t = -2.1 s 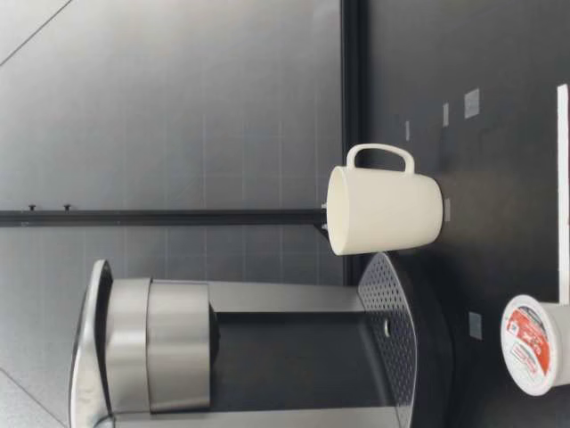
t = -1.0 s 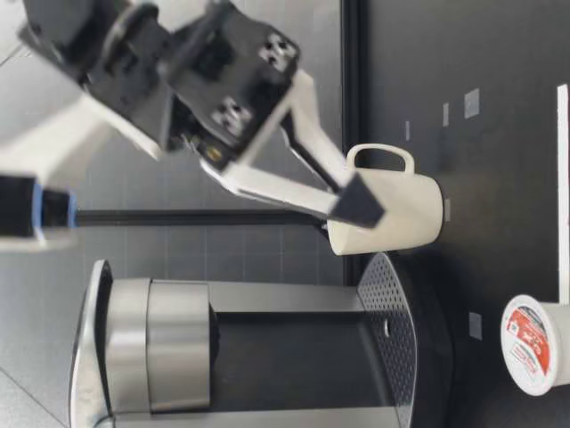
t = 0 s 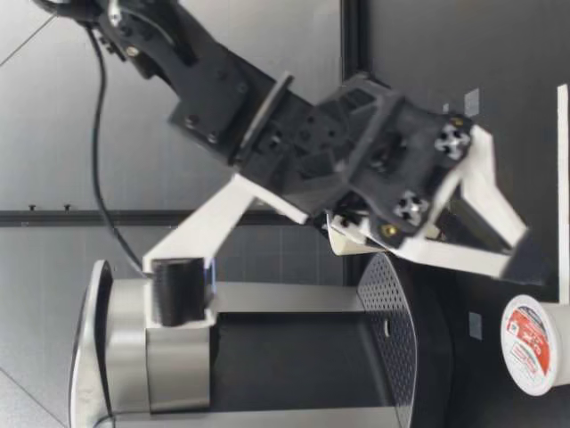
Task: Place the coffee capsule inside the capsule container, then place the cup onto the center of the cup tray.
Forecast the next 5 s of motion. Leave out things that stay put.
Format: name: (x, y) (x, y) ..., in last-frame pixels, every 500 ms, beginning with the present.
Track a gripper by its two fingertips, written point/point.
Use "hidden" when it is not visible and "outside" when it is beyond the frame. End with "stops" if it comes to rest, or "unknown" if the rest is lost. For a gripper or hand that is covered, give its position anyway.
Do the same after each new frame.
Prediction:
white coffee capsule with red label: (541, 345) (541, 345) (530, 340) (503, 327) (472, 306) (438, 246) (433, 199) (431, 183) (420, 180) (414, 182) (360, 199)
silver coffee machine lid with handle: (110, 347) (110, 347) (110, 347) (110, 347) (110, 347) (110, 347) (110, 347) (109, 347) (108, 347) (94, 347) (74, 350)
right gripper: (546, 275)/(517, 270) (561, 325)/(531, 309) (553, 352)/(524, 327) (509, 346)/(484, 314) (465, 329)/(444, 294) (426, 266)/(409, 241) (420, 216)/(402, 198) (416, 198)/(401, 183) (403, 193)/(393, 179) (397, 195)/(388, 181) (337, 210)/(337, 190)
left gripper: outside outside outside outside outside (156, 372)/(151, 368) (134, 335)/(129, 329) (115, 319)/(111, 313) (107, 316)/(103, 311) (62, 324)/(59, 319) (12, 335)/(10, 330)

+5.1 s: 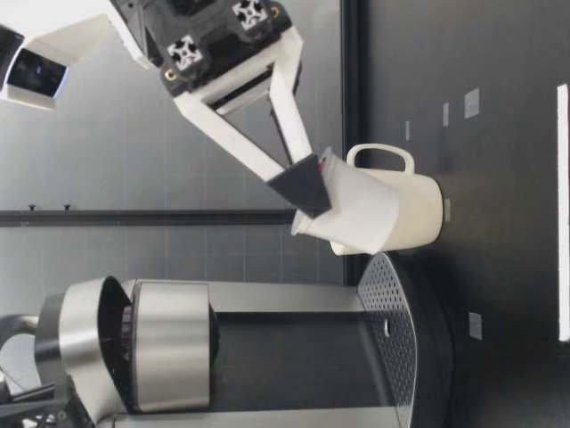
white coffee capsule with red label: (346, 203) (248, 215) (151, 226) (73, 248) (51, 273) (89, 291) (109, 304) (121, 315) stops
silver coffee machine lid with handle: (69, 351) (60, 354) (50, 357) (46, 358) (46, 358) (46, 358) (47, 358) (50, 357) stops
right gripper: (322, 213)/(324, 192) (218, 222)/(234, 198) (115, 231)/(145, 204) (40, 255)/(69, 227) (25, 283)/(45, 255) (67, 304)/(84, 274) (94, 322)/(107, 291) (96, 330)/(108, 298) (52, 305)/(67, 282) (21, 242)/(29, 228) (0, 176)/(0, 171)

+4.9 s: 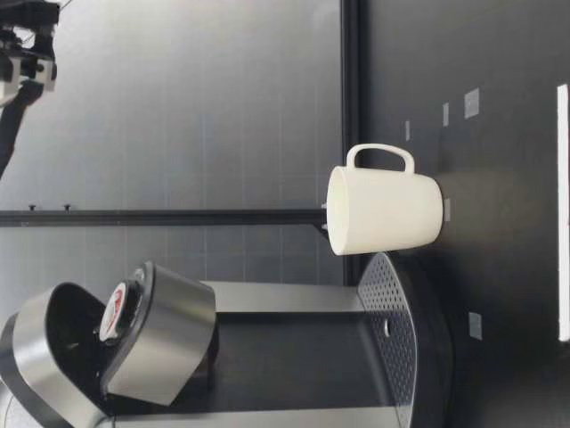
silver coffee machine lid with handle: (50, 357) (69, 353) (87, 349) (107, 347) stops
right gripper: (0, 183)/(0, 178) (0, 148)/(0, 143) (0, 112)/(0, 109) (23, 88)/(24, 86) (81, 114)/(85, 111) (175, 125)/(180, 123) (278, 133)/(283, 132) (349, 143)/(353, 142) (368, 156)/(369, 155) (372, 162)/(373, 161) (365, 160)/(367, 158)
left gripper: outside outside (28, 354)/(24, 350) (56, 335)/(49, 331) outside outside outside outside outside outside outside

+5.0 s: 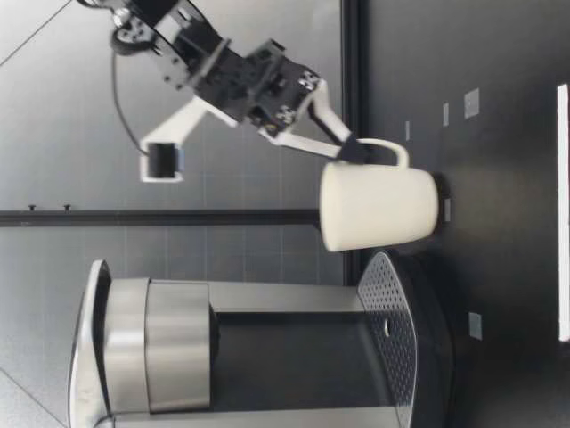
cream mug: (378, 201) (324, 247) (331, 287) (338, 304) (334, 314) (337, 314) stops
right gripper: (365, 160)/(367, 158) (315, 205)/(318, 203) (322, 247)/(324, 245) (328, 264)/(330, 262) (325, 276)/(328, 275) (306, 246)/(309, 243) (287, 215)/(290, 211) (256, 200)/(260, 197) stops
left gripper: outside outside outside outside outside outside outside (27, 365)/(21, 359) (49, 354)/(44, 349) (71, 344)/(67, 339) (69, 344)/(65, 338)

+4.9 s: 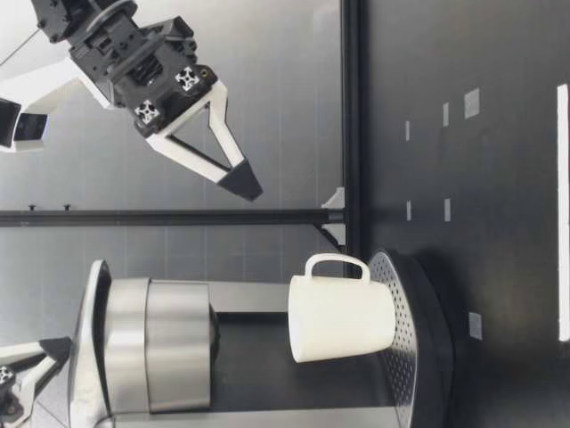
right gripper: (255, 198)/(259, 193) (254, 198)/(258, 193) (255, 200)/(259, 195) (255, 202)/(260, 197) (259, 204)/(263, 199) (263, 205)/(267, 201) (263, 206)/(268, 201) (250, 202)/(256, 197) (217, 191)/(224, 186) (166, 178)/(176, 173) (105, 162)/(116, 157)
left gripper: (71, 344)/(68, 339) (59, 342)/(54, 337) (66, 333)/(61, 327) (73, 323)/(68, 318) (76, 318)/(72, 313) (77, 317)/(72, 311) (77, 317)/(72, 312) (77, 317)/(72, 312) outside outside outside

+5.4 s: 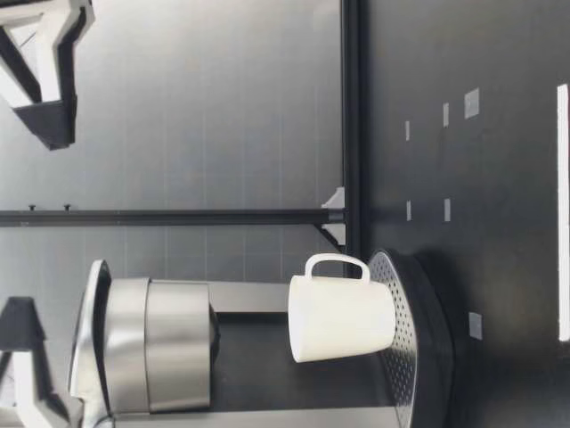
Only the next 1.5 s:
right gripper: (55, 149)/(69, 144) (86, 148)/(98, 144) (128, 167)/(138, 163) (116, 175)/(127, 172)
left gripper: (16, 299)/(28, 299) (27, 290)/(40, 290) (8, 304)/(20, 304) (1, 319)/(3, 317)

